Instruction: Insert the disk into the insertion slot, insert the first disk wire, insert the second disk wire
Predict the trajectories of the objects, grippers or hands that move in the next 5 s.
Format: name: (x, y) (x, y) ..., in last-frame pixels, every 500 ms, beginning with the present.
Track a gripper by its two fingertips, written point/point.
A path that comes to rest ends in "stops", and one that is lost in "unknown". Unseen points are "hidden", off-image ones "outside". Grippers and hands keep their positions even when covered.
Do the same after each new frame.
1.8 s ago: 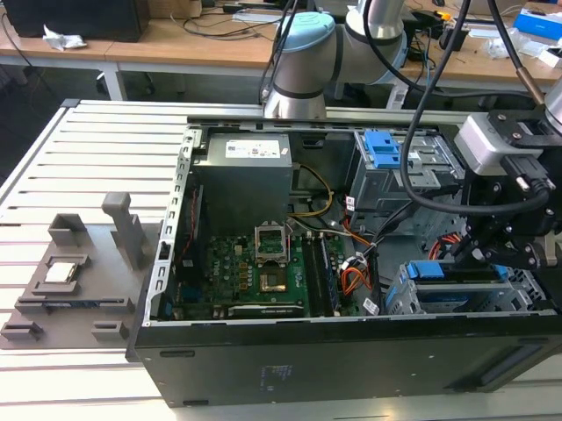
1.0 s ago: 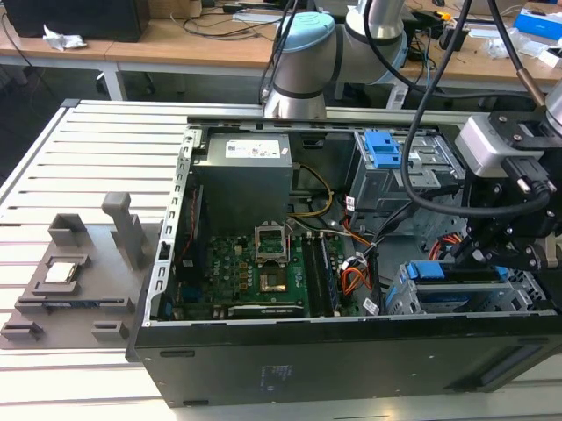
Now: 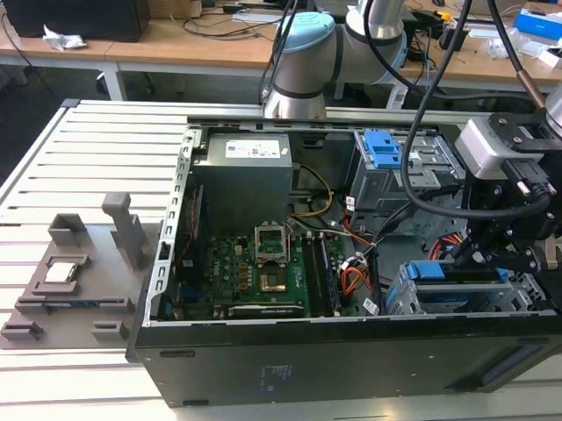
blue disk cable: (445, 265) (447, 262) (448, 260) (450, 257) (451, 254) (450, 253) (448, 252) (447, 252) (446, 254) (445, 256) (444, 258)
gripper: (464, 261)/(466, 265) (464, 262)/(466, 266) (463, 261)/(466, 267) (463, 259)/(468, 268) (466, 254)/(471, 263) (466, 250)/(467, 251) (466, 251)/(467, 251) (465, 253)/(465, 253) (464, 254)/(464, 254) stops

